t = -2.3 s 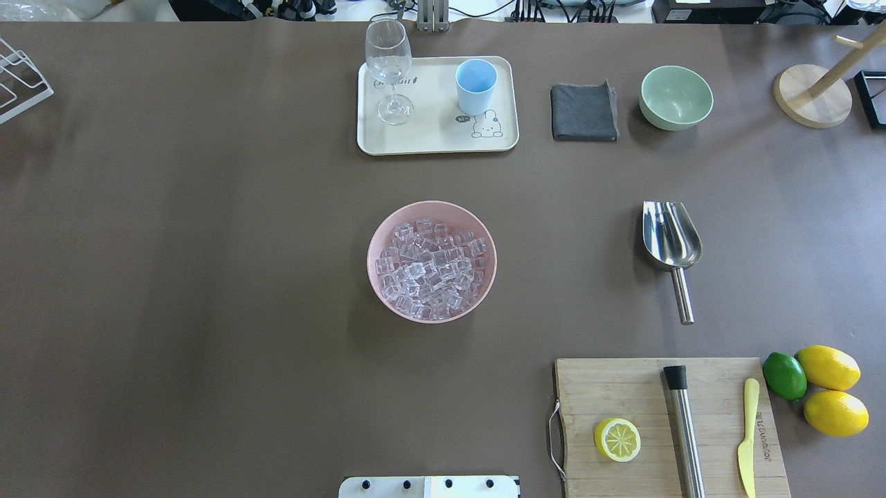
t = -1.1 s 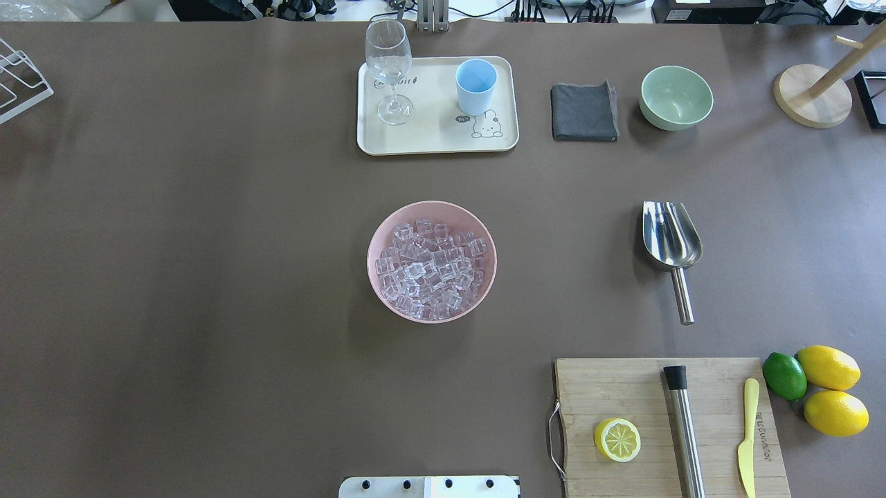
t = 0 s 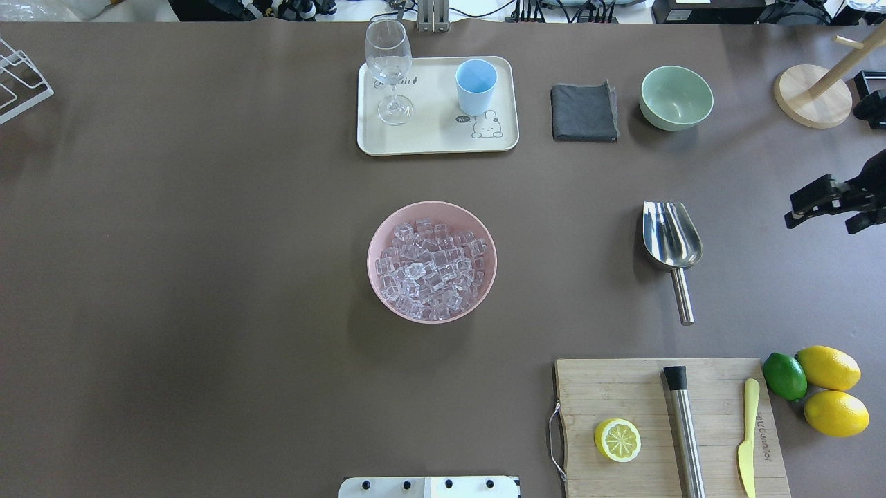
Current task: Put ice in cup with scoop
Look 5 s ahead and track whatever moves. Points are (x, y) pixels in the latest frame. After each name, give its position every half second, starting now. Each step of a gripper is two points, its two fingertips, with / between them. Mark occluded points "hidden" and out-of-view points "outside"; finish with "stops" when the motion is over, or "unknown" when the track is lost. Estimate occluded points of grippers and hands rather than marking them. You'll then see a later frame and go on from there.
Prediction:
metal scoop: (674, 248) (674, 248) (674, 248) (674, 248) (674, 248) (676, 248) (678, 247) (667, 224) (653, 204) (640, 198) (627, 195)
left gripper: outside outside outside (273, 306)/(270, 250) (326, 321)/(324, 264) (345, 320)/(344, 263) (353, 313)/(351, 258) (369, 305)/(364, 255) (379, 301)/(374, 258) stops
right gripper: (788, 224)/(850, 230) (736, 249)/(798, 256) (685, 274)/(746, 283) (640, 297)/(697, 307) (658, 294)/(693, 301) (668, 294)/(691, 298) (672, 294)/(689, 296) (678, 276)/(694, 272) (683, 261)/(698, 252) (680, 251)/(694, 239) (673, 239)/(684, 223)

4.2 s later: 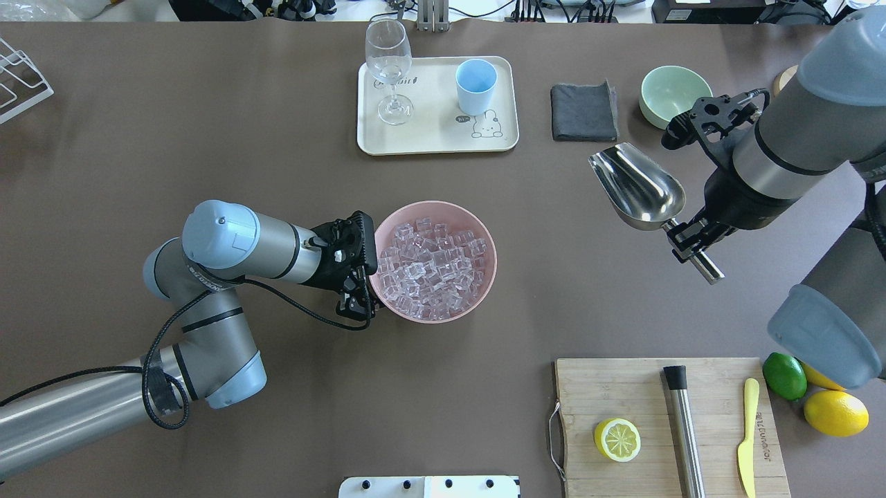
metal scoop: (647, 199) (634, 196) (621, 193) (605, 192) (551, 212) (534, 221) (520, 231) (508, 237) (500, 239) (490, 241) (477, 244)
right gripper: (684, 257)/(699, 248) (677, 245)/(689, 231) (670, 234)/(679, 215) (659, 223)/(665, 201) (609, 221)/(609, 202) (601, 215)/(596, 197) (589, 224)/(582, 207) (578, 227)/(571, 210) (568, 226)/(561, 210) (557, 230)/(550, 213) (543, 235)/(538, 218)

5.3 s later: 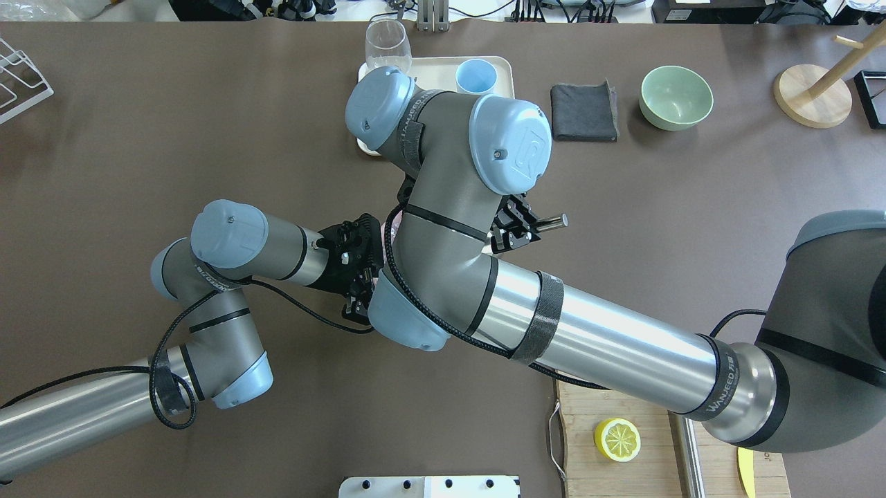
metal scoop: (468, 243) (457, 241) (457, 243) (465, 246) (475, 243) (485, 238) (486, 237) (499, 242) (510, 239) (521, 205) (532, 163)
pink bowl of ice: (432, 257) (433, 252) (433, 249) (434, 247) (437, 246) (440, 245) stops
clear ice cube: hidden hidden (424, 249) (428, 249) (437, 246) (445, 240) (446, 238) (460, 243) (470, 242) (477, 205) (483, 156)
left gripper: (385, 303)/(381, 263) (385, 303)/(381, 262) (383, 296)/(376, 254) (383, 286)/(378, 244) (385, 280)/(383, 240) (389, 278)/(387, 239) (389, 278)/(389, 239) (394, 278)/(394, 239) (393, 279)/(392, 240) (394, 282)/(391, 242) (396, 286)/(390, 245)
right gripper: (533, 235)/(529, 219) (524, 235)/(520, 219) (523, 241)/(521, 225) (531, 247)/(530, 231) (541, 248)/(541, 231) (549, 246)/(549, 230) (550, 249)/(551, 232) (560, 257)/(563, 241) (572, 250)/(574, 233) (583, 223)/(586, 205) (594, 192)/(600, 172)

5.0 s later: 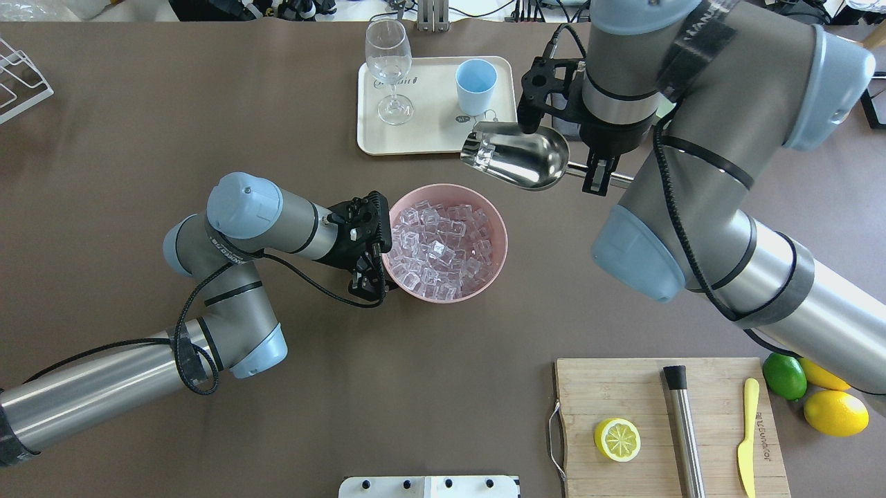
metal scoop: (533, 159) (558, 105) (579, 58) (555, 60) (550, 67) (548, 71) (540, 85) (536, 95) stops
clear ice cube: (483, 152) (511, 82) (534, 22) (517, 31) (514, 43) (512, 48) (506, 72) (499, 100) (495, 129) (494, 142) (494, 142)
left gripper: (396, 286)/(390, 245) (371, 272)/(364, 225) (349, 260)/(342, 209) (256, 213)/(242, 165) (209, 199)/(185, 157) (184, 192)/(156, 152) outside outside outside outside outside
right gripper: (595, 190)/(601, 169) (609, 152)/(620, 137) (622, 120)/(637, 109) (588, 111)/(602, 101) (580, 109)/(593, 97) (576, 108)/(588, 95) (573, 114)/(584, 100) (574, 116)/(584, 101) (581, 111)/(589, 96) (580, 108)/(588, 93) (585, 112)/(594, 97)

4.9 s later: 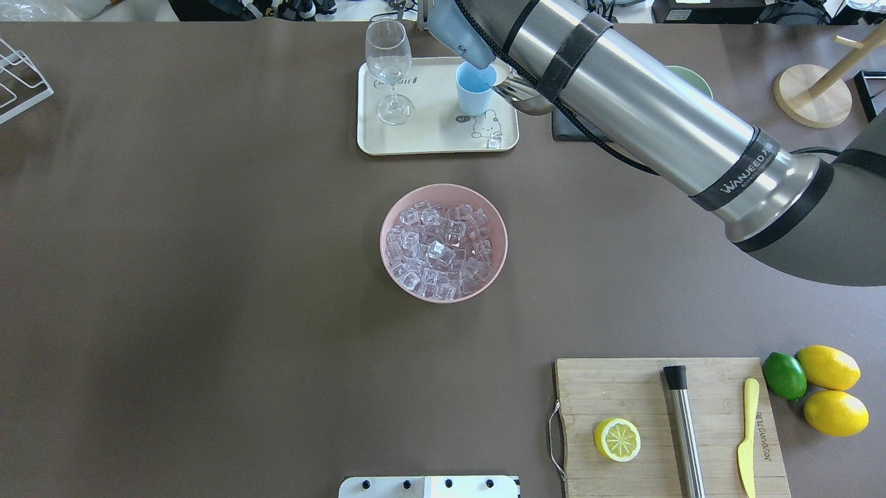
metal scoop: (537, 94) hidden hidden (729, 154) (747, 190) (728, 223) (717, 233) (707, 241) (700, 248) stops
right gripper: (580, 108)/(588, 93) (608, 128)/(621, 116) (669, 157)/(685, 148) (747, 200)/(764, 194) (760, 237)/(778, 233) (741, 268)/(761, 264) (721, 277)/(748, 276) (701, 285)/(735, 286) (702, 271)/(746, 274) (751, 209)/(809, 210) (778, 174)/(843, 174)

